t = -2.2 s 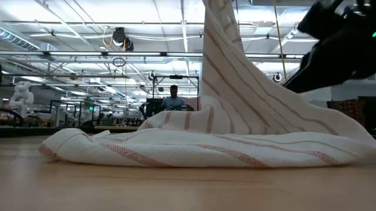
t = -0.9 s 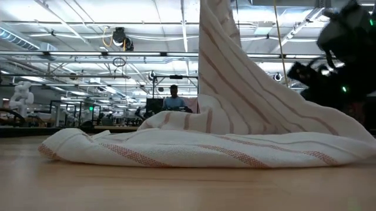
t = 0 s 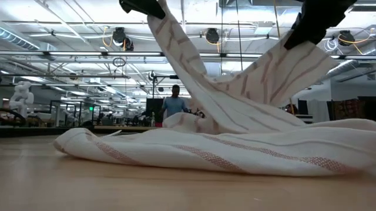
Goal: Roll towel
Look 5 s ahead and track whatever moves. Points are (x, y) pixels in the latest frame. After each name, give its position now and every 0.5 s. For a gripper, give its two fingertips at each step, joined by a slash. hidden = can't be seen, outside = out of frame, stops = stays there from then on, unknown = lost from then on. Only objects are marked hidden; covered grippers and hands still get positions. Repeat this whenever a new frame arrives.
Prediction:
white towel with red stripes: (232, 123) (227, 126) (221, 128) (220, 129) (220, 129) (220, 129) (217, 111) (196, 70) (221, 54) (219, 51) (211, 60)
robot's left gripper: (163, 17)/(163, 17) (160, 23)/(160, 23) (160, 24)/(160, 24) (160, 25)/(160, 24) (160, 24)/(160, 24) (160, 25)/(160, 24) outside outside outside outside outside
robot's right gripper: (285, 49)/(285, 49) (282, 57)/(282, 59) (322, 86)/(318, 89) (365, 129)/(363, 133) (349, 147)/(347, 146) (354, 152)/(354, 152) (323, 59)/(323, 59) outside outside outside outside

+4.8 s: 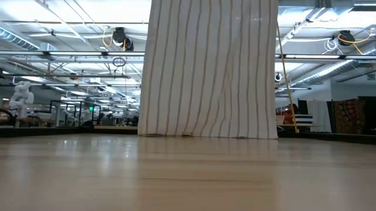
white towel with red stripes: (210, 59) (213, 62) (210, 64) (198, 62) (185, 59) (187, 61) (220, 66) (227, 63) (208, 60) (186, 59) (193, 60)

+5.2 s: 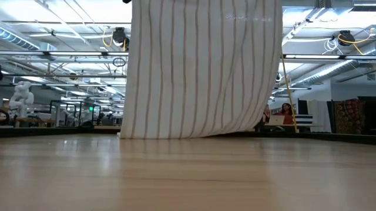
white towel with red stripes: (201, 62) (207, 64) (214, 70) (217, 82) (214, 97) (214, 108) (209, 105) (203, 94) (201, 76) (196, 91) (203, 106)
robot's left gripper: outside outside outside outside (158, 4)/(158, 4) (152, 13)/(152, 13) outside outside outside outside (127, 22)/(127, 22)
robot's right gripper: outside outside outside (296, 1)/(296, 1) (297, 42)/(297, 43) (316, 39)/(316, 40) outside outside outside outside (335, 27)/(335, 28)

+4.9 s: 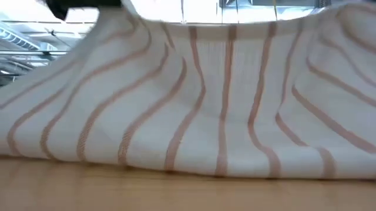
white towel with red stripes: (203, 103) (206, 120) (204, 123) (203, 124) (204, 123) (201, 127) (200, 128) (202, 125) (208, 123) (198, 113) (203, 111)
robot's left gripper: (122, 7)/(122, 7) (121, 58)/(121, 58) (121, 68)/(121, 68) (120, 72)/(121, 72) (118, 75)/(118, 75) (102, 94)/(103, 94) (92, 106)/(92, 106) (96, 103)/(96, 103) (112, 97)/(112, 97) (129, 1)/(129, 1) (107, 54)/(107, 54)
robot's right gripper: (350, 16)/(349, 17) (303, 62)/(303, 62) (298, 83)/(298, 83) (297, 83)/(298, 83) (296, 80)/(296, 80) (307, 104)/(307, 104) (314, 109)/(314, 110) (319, 99)/(319, 100) (328, 93)/(329, 93) (368, 79)/(368, 80) (322, 78)/(322, 78)

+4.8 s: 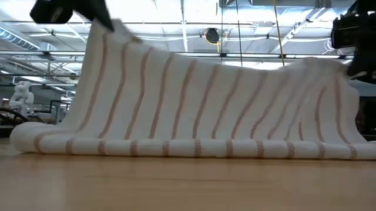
white towel with red stripes: (203, 110) (203, 114) (214, 124) (221, 128) (227, 132) (229, 134) stops
robot's left gripper: (110, 37)/(110, 37) (117, 62)/(117, 62) (126, 83)/(127, 83) (121, 98)/(122, 98) (113, 85)/(123, 85) (135, 92)/(140, 86) (134, 127)/(144, 122) (144, 127)/(153, 123) (140, 137)/(150, 135) (144, 134)/(152, 132) (144, 132)/(153, 131)
robot's right gripper: (350, 77)/(350, 77) (308, 81)/(308, 81) (304, 87)/(304, 88) (302, 97)/(302, 97) (301, 97)/(301, 97) (301, 97)/(301, 97) (304, 99)/(304, 99) stops

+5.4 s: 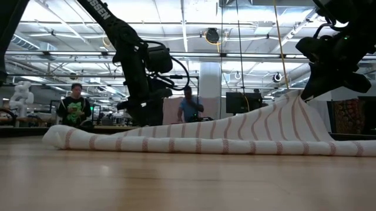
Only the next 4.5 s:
white towel with red stripes: (229, 134) (230, 134) (234, 134) (235, 134) (235, 134) (237, 134) (237, 134) (239, 134) (239, 132) (239, 129)
robot's left gripper: (147, 131)/(154, 130) (146, 133)/(147, 133) (149, 105)/(149, 105) (145, 111)/(147, 111) (139, 129)/(151, 126) (143, 137)/(155, 134) (147, 134)/(155, 133) (152, 134)/(153, 133) (155, 121)/(155, 121) (143, 107)/(143, 107)
robot's right gripper: (304, 99)/(304, 100) (302, 98)/(303, 98) (294, 92)/(294, 92) (289, 90)/(290, 90) (290, 90)/(290, 90) (292, 92)/(292, 92) (292, 92)/(292, 92) (292, 92)/(292, 92) (288, 88)/(288, 89) (280, 83)/(280, 83)

